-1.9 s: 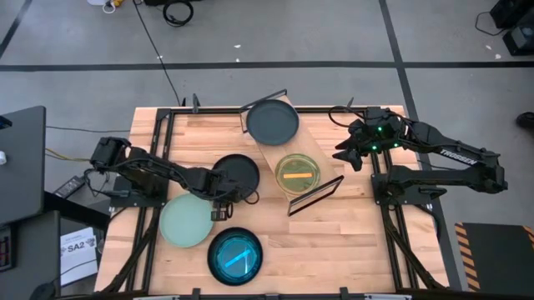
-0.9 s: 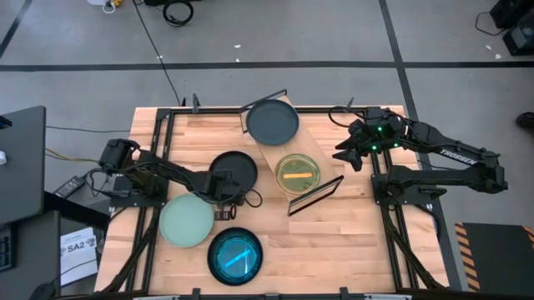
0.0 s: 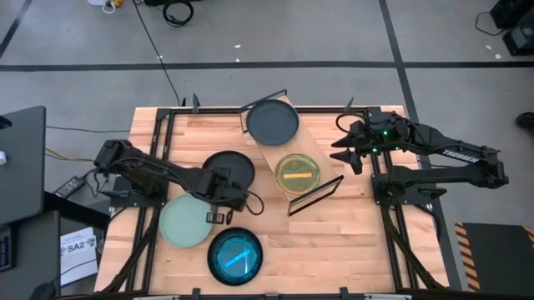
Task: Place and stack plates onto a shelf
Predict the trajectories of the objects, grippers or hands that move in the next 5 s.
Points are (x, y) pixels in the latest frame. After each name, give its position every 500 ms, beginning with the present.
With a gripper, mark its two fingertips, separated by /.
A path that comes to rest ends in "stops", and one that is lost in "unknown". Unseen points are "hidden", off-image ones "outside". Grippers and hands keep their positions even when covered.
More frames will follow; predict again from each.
black plate: (229, 173) (244, 172) (258, 144) (264, 131) (269, 125) (273, 120) stops
robot's left gripper: (225, 195)/(225, 197) (236, 200)/(236, 201) (248, 169)/(248, 170) (262, 139)/(262, 140) (268, 137)/(267, 138) (268, 138)/(268, 139) (268, 138)/(268, 140) (269, 133)/(269, 140) (268, 129)/(269, 143) (269, 132)/(269, 146) (251, 147)/(251, 162)

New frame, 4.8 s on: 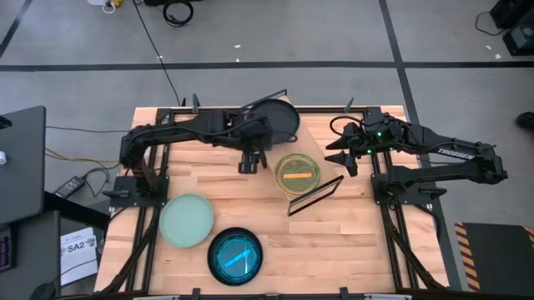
robot's left gripper: (261, 139)/(260, 154) (231, 160)/(232, 176) (208, 180)/(211, 198) (215, 218)/(219, 235) (218, 230)/(223, 244) (217, 234)/(223, 245) (223, 236)/(229, 246) (222, 237)/(228, 247) (223, 236)/(230, 246) (223, 239)/(230, 250) (225, 241)/(228, 248)
robot's right gripper: (324, 159)/(326, 149) (325, 164)/(325, 154) (324, 172)/(324, 161) (328, 189)/(324, 177) (322, 196)/(319, 184) (312, 204)/(309, 192) stops

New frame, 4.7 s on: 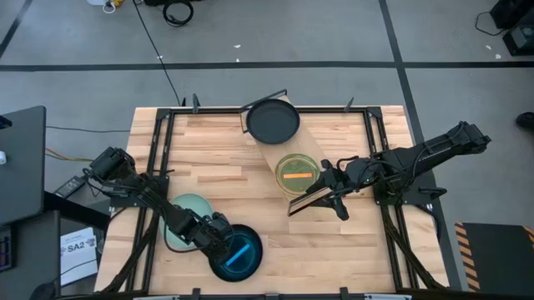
translucent blue plate: (237, 254) (239, 255) (238, 258) (238, 259) (242, 257) (254, 235) (264, 205) (270, 175) (272, 156) (272, 148) (272, 146)
robot's left gripper: (224, 240)/(229, 249) (225, 243)/(227, 247) (226, 245)/(226, 246) (226, 245)/(226, 246) (228, 244)/(228, 244) (237, 221)/(238, 222) (247, 198)/(248, 198) (250, 166)/(250, 166) (252, 148)/(252, 148) (252, 142)/(252, 142) (251, 142)/(252, 142)
robot's right gripper: (310, 205)/(307, 193) (310, 205)/(307, 193) (310, 205)/(307, 193) (310, 205)/(307, 192) (310, 205)/(307, 192) (310, 205)/(307, 192) (307, 201)/(305, 189) (297, 170)/(299, 159) (295, 159)/(299, 149) (292, 152)/(296, 144) (291, 148)/(294, 142)

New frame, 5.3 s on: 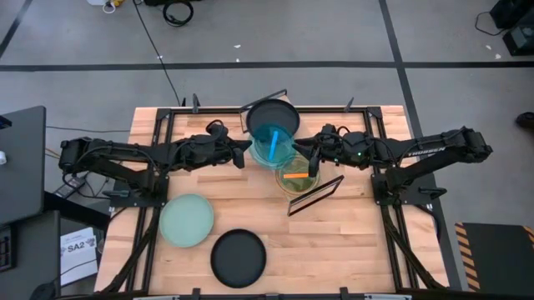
translucent blue plate: (273, 146) (273, 145) (275, 144) (275, 147) (278, 142) (294, 153) (297, 160) (297, 165) (296, 171) stops
robot's left gripper: (251, 142)/(252, 142) (252, 140)/(252, 141) (253, 141)/(253, 142) (253, 145)/(257, 148) (255, 150)/(258, 154) stops
robot's right gripper: (292, 145)/(295, 141) (293, 143)/(294, 142) (295, 140)/(295, 140) (295, 139)/(295, 139) (298, 131)/(299, 131) (313, 139)/(313, 139) (313, 156)/(313, 156) stops

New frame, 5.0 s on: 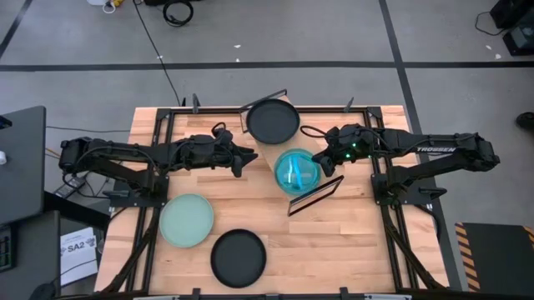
robot's left gripper: (254, 151)/(258, 155) (252, 153)/(256, 157) (252, 153)/(256, 157) (246, 162)/(249, 168) (221, 176)/(223, 184) (198, 181)/(199, 189) (198, 188)/(197, 196) (197, 189)/(196, 197) (196, 189)/(195, 197) (193, 192)/(192, 199) (193, 194)/(192, 197)
robot's right gripper: (311, 160)/(313, 158) (311, 160)/(314, 156) (314, 151)/(319, 146) (314, 155)/(318, 150) (314, 155)/(318, 150) (315, 156)/(319, 151) (317, 161)/(321, 155) (322, 168)/(325, 161) (326, 173)/(328, 166) stops

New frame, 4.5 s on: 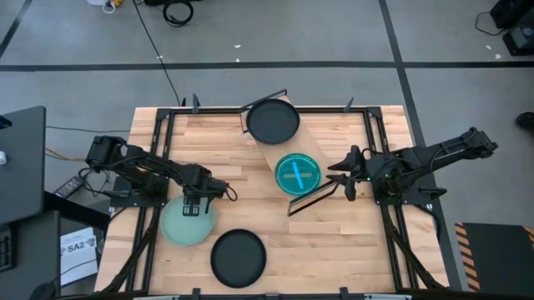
mint green plate: (188, 219) (190, 220) (194, 219) (198, 217) (223, 198) (254, 174) (262, 157) (265, 144) (271, 138) stops
robot's left gripper: (193, 192)/(192, 199) (193, 194)/(192, 197) (189, 192)/(189, 193) (193, 186)/(193, 187) (214, 178)/(214, 179) (233, 153)/(233, 154) (237, 141)/(238, 142) (235, 131)/(235, 132) (240, 128)/(241, 129) (243, 129)/(244, 130) (245, 134)/(248, 136)
robot's right gripper: (326, 176)/(328, 169) (326, 177)/(328, 170) (326, 177)/(327, 169) (326, 177)/(327, 169) (324, 176)/(326, 169) (312, 171)/(313, 164) (299, 165)/(300, 159) (295, 156)/(298, 149) (295, 146)/(299, 140) (299, 133)/(301, 132) (301, 128)/(301, 128)

